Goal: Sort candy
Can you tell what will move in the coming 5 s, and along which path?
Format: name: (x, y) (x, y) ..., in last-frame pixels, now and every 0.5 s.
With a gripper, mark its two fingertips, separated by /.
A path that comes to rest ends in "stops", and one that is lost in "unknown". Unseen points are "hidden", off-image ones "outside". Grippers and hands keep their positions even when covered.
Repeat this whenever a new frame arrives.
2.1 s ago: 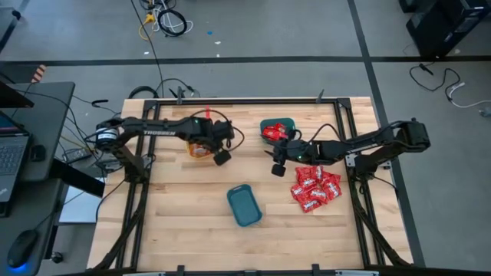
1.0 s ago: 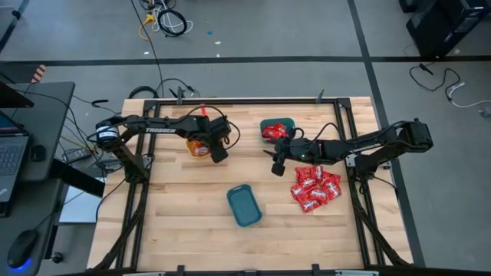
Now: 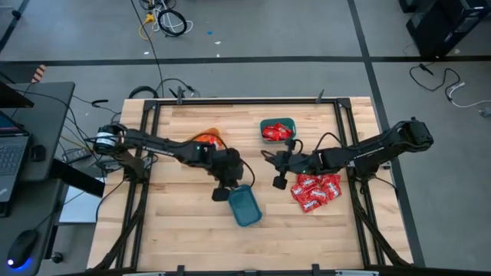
teal plastic tray: (244, 205) (245, 207) (245, 209) (246, 196) (246, 183) (246, 177) stops
robot's left gripper: (238, 185)/(238, 185) (237, 184)/(237, 184) (236, 183)/(236, 185) (236, 185)/(236, 192) (241, 168)/(241, 171) (245, 155)/(245, 158) (246, 152)/(246, 160) (248, 161)/(248, 166) (236, 165)/(236, 169) (227, 161)/(227, 166) (223, 166)/(223, 167)
robot's right gripper: (265, 160)/(265, 160) (270, 168)/(270, 167) (270, 171)/(270, 170) (270, 172)/(271, 169) (271, 172)/(272, 169) (275, 167)/(275, 164) (282, 177)/(285, 166) (306, 192)/(307, 178) (308, 186)/(309, 177) (297, 178)/(298, 176) (253, 172)/(253, 170)

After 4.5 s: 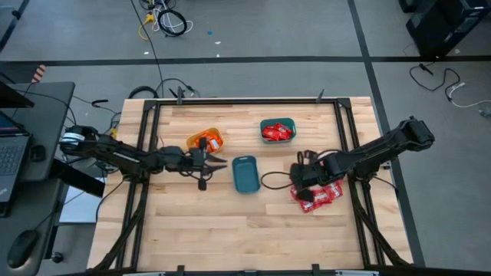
red candy packet: hidden hidden (307, 175) (307, 175) hidden hidden hidden (248, 171) (247, 174) stops
robot's right gripper: (297, 178)/(298, 176) (253, 172)/(253, 170) (245, 175)/(246, 171) (262, 175)/(263, 169) (295, 181)/(300, 174) (299, 178)/(304, 171) (284, 174)/(284, 173) (249, 174)/(249, 173) (244, 180)/(245, 178) (248, 183)/(250, 173) (299, 183)/(305, 173)

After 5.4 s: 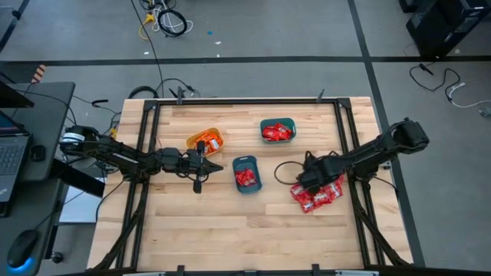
red candy packet: hidden hidden (271, 167) (245, 165) (244, 172) stops
red candy packet: (300, 191) (300, 191) (300, 191) (300, 191) (300, 191) (300, 191) (300, 191) hidden hidden hidden (248, 179)
robot's right gripper: (315, 177)/(323, 168) (313, 172)/(315, 170) (270, 168)/(270, 168) (246, 163)/(246, 163) (245, 171)/(246, 168) (248, 177)/(251, 164) (278, 191)/(283, 176) (296, 194)/(303, 181) (295, 195)/(299, 188) (263, 182)/(263, 179) (250, 175)/(250, 174)

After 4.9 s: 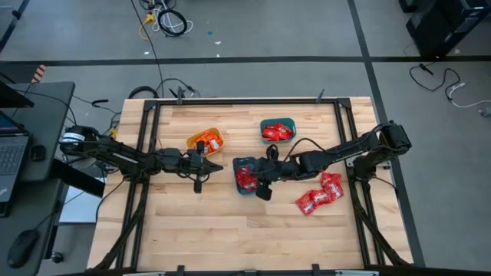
red candy packet: (320, 197) (320, 197) (320, 197) (320, 197) (320, 197) hidden hidden hidden (250, 176) (240, 171) (239, 172)
robot's right gripper: (251, 174)/(251, 173) (244, 181)/(245, 179) (244, 185)/(245, 180) (249, 190)/(251, 175) (292, 195)/(296, 182) (316, 202)/(321, 188) (320, 204)/(322, 197) (292, 188)/(292, 187) (249, 172)/(249, 172) (246, 173)/(248, 168) (244, 177)/(248, 161)

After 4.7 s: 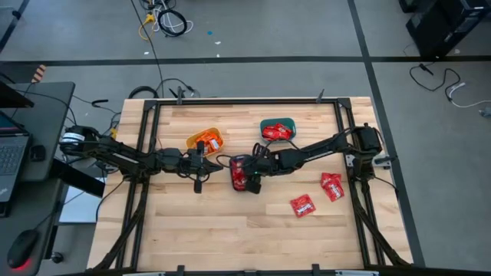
robot's right gripper: (245, 174)/(248, 165) (243, 177)/(248, 160) (243, 175)/(246, 164) (240, 172)/(240, 172) (245, 174)/(246, 170) (281, 202)/(283, 191) (297, 221)/(297, 210) (298, 216)/(298, 210) (298, 212)/(299, 211) (307, 203)/(309, 196) (303, 199)/(305, 191)

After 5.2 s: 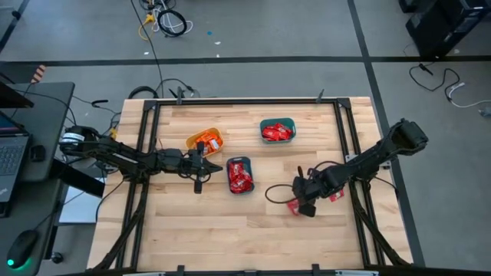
red candy packet: (298, 205) (285, 199) (246, 180) (239, 179) stops
red candy packet: hidden hidden (331, 181) (331, 181) (331, 181) (331, 181) hidden (331, 181) (329, 182) (305, 181) (302, 179)
robot's right gripper: (300, 199)/(302, 194) (291, 193)/(291, 192) (253, 177)/(253, 177) (245, 186)/(245, 186) (245, 188)/(245, 182) (266, 189)/(269, 179) (311, 180)/(316, 173) (322, 180)/(326, 170) (322, 180)/(324, 177) (301, 173)/(301, 173) (267, 163)/(267, 163)

